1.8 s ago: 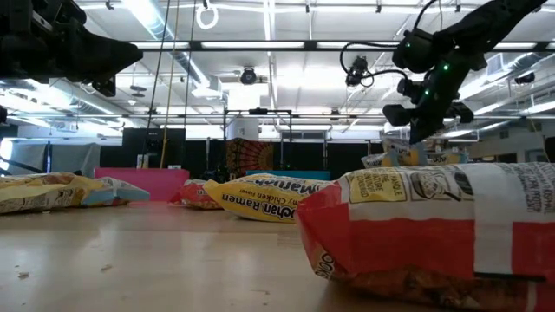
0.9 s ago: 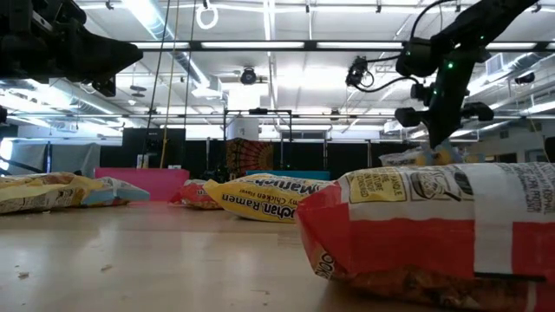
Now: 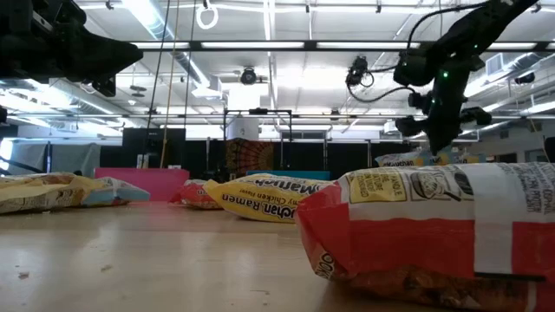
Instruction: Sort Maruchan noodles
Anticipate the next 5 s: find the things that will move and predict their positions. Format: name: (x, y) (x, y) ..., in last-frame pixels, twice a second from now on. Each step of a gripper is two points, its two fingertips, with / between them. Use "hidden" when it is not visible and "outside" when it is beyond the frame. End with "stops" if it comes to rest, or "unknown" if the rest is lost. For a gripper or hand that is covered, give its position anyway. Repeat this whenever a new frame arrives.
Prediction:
light blue ramen packet: (106, 192) (106, 192) (106, 192) (106, 192) (106, 192) (106, 192) (106, 192) (106, 192) (121, 192) (139, 193) (153, 193)
red ramen packet: (206, 194) (206, 194) (206, 194) (206, 194) (206, 194) (206, 194) (206, 194) (206, 194) (211, 194) (217, 195) (221, 195)
robot's left gripper: (142, 55)/(140, 51) (142, 55)/(140, 51) (142, 55)/(140, 51) (142, 55)/(140, 51) (142, 55)/(140, 51) (144, 49)/(141, 45) (144, 46)/(141, 41) (119, 127)/(118, 127) (68, 167)/(64, 174) (107, 189)/(102, 196) (162, 168)/(162, 168)
robot's right gripper: (436, 154)/(436, 154) (466, 160)/(467, 160) (444, 147)/(455, 141) (412, 147)/(422, 145) (329, 80)/(336, 82) (326, 34)/(329, 45) outside outside/(377, 5) (393, 25)/(390, 41) (411, 12)/(404, 31) (412, 10)/(404, 28)

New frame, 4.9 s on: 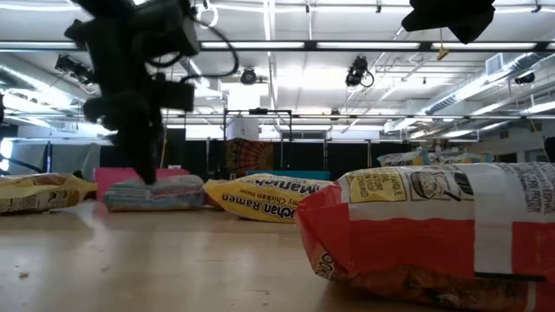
light blue ramen packet: (154, 193) (148, 194) (142, 194) (143, 196) (159, 120) hidden hidden hidden hidden (392, 71) (435, 113)
robot's left gripper: (156, 181)/(156, 181) (177, 135)/(176, 134) (185, 165)/(185, 172) (172, 195)/(177, 207) (184, 88)/(184, 88) outside outside outside outside (175, 40)/(171, 29) (183, 62)/(178, 50)
robot's right gripper: (411, 10)/(403, 29) (412, 11)/(404, 28) (413, 15)/(404, 31) (411, 17)/(403, 33) outside outside/(339, 1) outside outside outside (385, 77)/(394, 77) (425, 118)/(435, 115)

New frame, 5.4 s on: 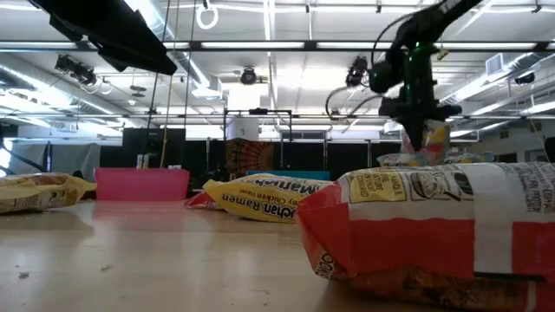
light blue ramen packet: (426, 144) (427, 154) (423, 160) (419, 165) (416, 169) (417, 171) (418, 172) (418, 172) (418, 169) stops
light blue ramen packet: (403, 168) (403, 168) (400, 168) (397, 169) (395, 169) (395, 169) (395, 169) (394, 169) (392, 168) (396, 169) (398, 169)
robot's left gripper: (176, 71)/(168, 58) (176, 71)/(168, 58) (193, 60)/(187, 46) (192, 43)/(185, 29) (194, 45)/(189, 32) (202, 42)/(198, 28) (206, 39)/(202, 26) (205, 38)/(200, 26) (208, 32)/(202, 17) (210, 30)/(205, 15) (223, 34)/(220, 21)
robot's right gripper: (418, 150)/(430, 150) (420, 160)/(433, 160) (420, 174)/(432, 172) (409, 174)/(422, 174) (415, 186)/(428, 185) (397, 159)/(415, 158) (418, 171)/(434, 168) (413, 170)/(422, 169) (415, 175)/(425, 176) (424, 174)/(434, 174) (406, 153)/(423, 151)

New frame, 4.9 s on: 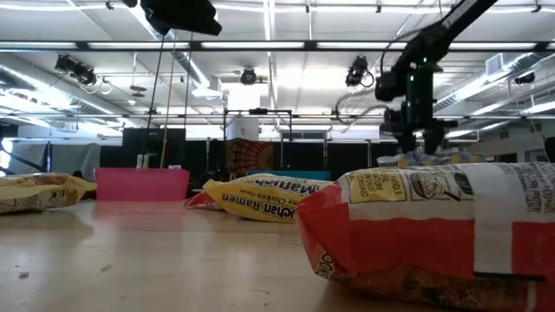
red ramen packet: hidden hidden hidden hidden hidden hidden (368, 171) (339, 160) hidden hidden hidden
robot's left gripper: (221, 31)/(217, 18) (238, 80)/(239, 75) (247, 80)/(250, 72) (222, 57)/(220, 44) (227, 61)/(228, 49) (227, 61)/(228, 49) (223, 66)/(223, 55) stops
robot's right gripper: (409, 162)/(427, 160) (365, 114)/(371, 116) (337, 172)/(347, 168) (341, 139)/(339, 148) (336, 184)/(333, 192) (349, 207)/(337, 214) (335, 183)/(334, 183) (339, 125)/(339, 125) (383, 158)/(371, 160) (350, 173)/(345, 182) (352, 204)/(346, 210)

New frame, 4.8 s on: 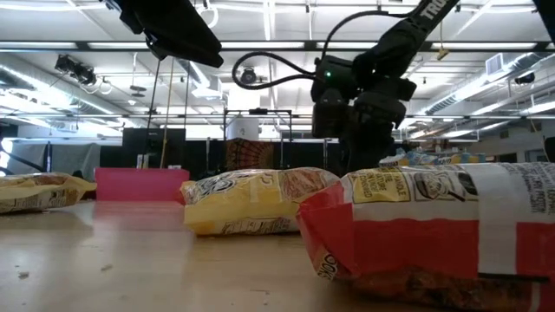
red ramen packet: hidden hidden (303, 107) (275, 124) (307, 143) (317, 166) stops
robot's left gripper: (222, 64)/(222, 54) (208, 52)/(207, 41) (197, 39)/(202, 33) (172, 42)/(179, 37) (169, 49)/(175, 46) (133, 63)/(136, 62) (126, 61)/(129, 58) (123, 63)/(126, 59) (120, 51)/(120, 46) stops
robot's right gripper: (358, 204)/(350, 216) (341, 178)/(341, 178) (308, 91)/(308, 91) (283, 108)/(283, 108) (314, 128)/(314, 128) (327, 156)/(328, 156) (331, 151)/(336, 150) (347, 118)/(356, 116) (330, 111)/(353, 119) (325, 136)/(349, 151) (311, 150)/(329, 164)

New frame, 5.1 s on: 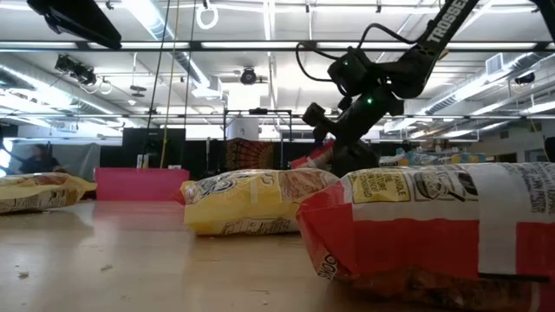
red ramen packet: (316, 161) (312, 147) (315, 156) (318, 165) (321, 173) (317, 172) stops
robot's left gripper: (121, 47)/(122, 41) (127, 40)/(130, 35) (138, 31)/(143, 25) (158, 61)/(165, 56) (196, 87)/(199, 81) (204, 104)/(208, 100) (207, 144)/(208, 146) (212, 182)/(205, 197) (223, 202)/(221, 215) (233, 164)/(233, 164) (234, 101)/(234, 100)
robot's right gripper: (314, 152)/(329, 163) (314, 126)/(317, 127) (312, 149)/(315, 149) (323, 150)/(327, 150) (320, 163)/(328, 163) (318, 115)/(335, 116) (317, 99)/(332, 96) (316, 105)/(333, 102) (315, 105)/(331, 102) (305, 93)/(315, 89) (288, 59)/(296, 54)

